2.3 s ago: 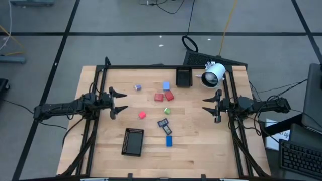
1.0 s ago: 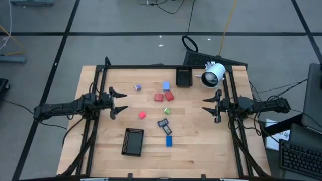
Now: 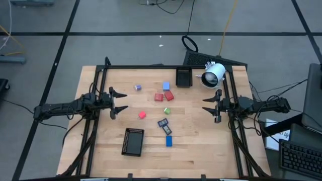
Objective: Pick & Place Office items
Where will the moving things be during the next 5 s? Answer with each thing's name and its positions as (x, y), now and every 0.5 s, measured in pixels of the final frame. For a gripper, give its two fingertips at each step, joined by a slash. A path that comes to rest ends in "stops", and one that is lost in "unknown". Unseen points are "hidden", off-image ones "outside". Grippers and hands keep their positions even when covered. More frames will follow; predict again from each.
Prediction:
robot's left gripper: (127, 96)/(128, 106) (127, 96)/(128, 106) (127, 96)/(128, 106) (127, 94)/(128, 105) (125, 87)/(128, 96) (124, 82)/(131, 87) (135, 81)/(140, 88) (136, 86)/(140, 94) (139, 89)/(141, 92) (142, 87)/(145, 94) (143, 88)/(146, 93)

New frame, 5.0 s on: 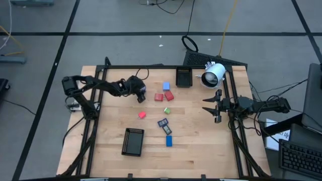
small purple stamp: (143, 89) (144, 89) (154, 92) (165, 95) (176, 99) (181, 103) (179, 109) (176, 114) (175, 118) (176, 120) (179, 112)
robot's left gripper: (143, 88)/(146, 93) (145, 88)/(147, 91) (157, 88)/(157, 93) (165, 97)/(164, 102) (181, 97)/(181, 102) (183, 104)/(183, 108) (179, 114)/(178, 116) (178, 116)/(177, 119) (179, 115)/(178, 119) (174, 95)/(171, 101) (159, 83)/(159, 92)
robot's right gripper: (203, 107)/(203, 100) (203, 107)/(203, 100) (204, 105)/(205, 99) (208, 94)/(209, 89) (196, 102)/(197, 96) (184, 108)/(185, 101) (176, 116)/(177, 107) (172, 120)/(173, 112) (173, 120)/(173, 115) (174, 121)/(174, 117) (184, 118)/(184, 114)

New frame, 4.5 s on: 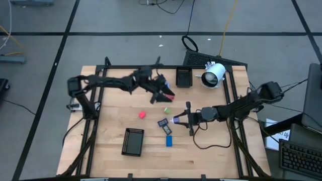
small purple stamp: (176, 120) (179, 112) (182, 103) (184, 95) (185, 87) (186, 79) hidden hidden (187, 82) stops
robot's left gripper: (174, 95)/(171, 101) (159, 83)/(159, 92) (143, 70)/(147, 78) (142, 69)/(146, 75) (143, 71)/(148, 78) (145, 75)/(149, 82) (146, 77)/(150, 84) (146, 77)/(150, 84) (146, 78)/(150, 85) (144, 107)/(146, 115) (142, 111)/(145, 119)
robot's right gripper: (174, 121)/(174, 117) (184, 118)/(184, 114) (186, 107)/(187, 103) (180, 89)/(182, 86) (181, 81)/(184, 79) (184, 78)/(187, 76) (183, 78)/(188, 75) (180, 80)/(185, 75) (178, 101)/(179, 93) (181, 103)/(181, 96) (184, 106)/(183, 98)

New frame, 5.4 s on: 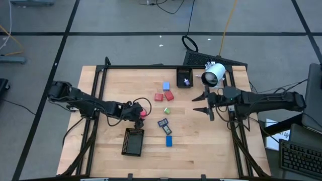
pink cube: (142, 114) (143, 114) (143, 114) (144, 113) (144, 113) (144, 113) (148, 112) (153, 111) (162, 111) (165, 112) (169, 118)
robot's left gripper: (140, 112)/(145, 119) (139, 112)/(144, 119) (139, 111)/(145, 118) (141, 112)/(146, 118) (141, 111)/(146, 118) (141, 111)/(145, 116) (143, 112)/(145, 116) (154, 108)/(156, 112) (165, 110)/(167, 114) (168, 111)/(169, 115) (171, 119)/(171, 122)
robot's right gripper: (193, 108)/(193, 100) (200, 112)/(198, 104) (201, 115)/(198, 107) (198, 112)/(197, 105) (197, 113)/(196, 106) (197, 113)/(196, 106) (197, 113)/(196, 106) (197, 111)/(196, 103) (196, 110)/(196, 103) (189, 112)/(189, 105) (180, 113)/(180, 105)

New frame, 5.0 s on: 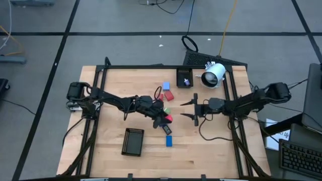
pink cube: (169, 118) (168, 118) (168, 118) (168, 118) (168, 120) (169, 120) (173, 116) (177, 110) (180, 95) (181, 80) (182, 80)
robot's left gripper: (171, 119)/(171, 122) (171, 119)/(171, 122) (171, 118)/(171, 121) (171, 118)/(171, 121) (171, 117)/(171, 122) (170, 111)/(169, 116) (156, 101)/(157, 107) (143, 101)/(145, 106) (128, 91)/(131, 96) (123, 82)/(127, 88) (123, 83)/(127, 88)
robot's right gripper: (180, 113)/(180, 105) (174, 116)/(174, 108) (171, 123)/(169, 115) (168, 124)/(166, 116) (168, 123)/(167, 118) (168, 123)/(167, 118) (170, 121)/(169, 115) (178, 111)/(177, 106) (179, 96)/(180, 91) (180, 81)/(183, 78) (181, 81)/(184, 78)

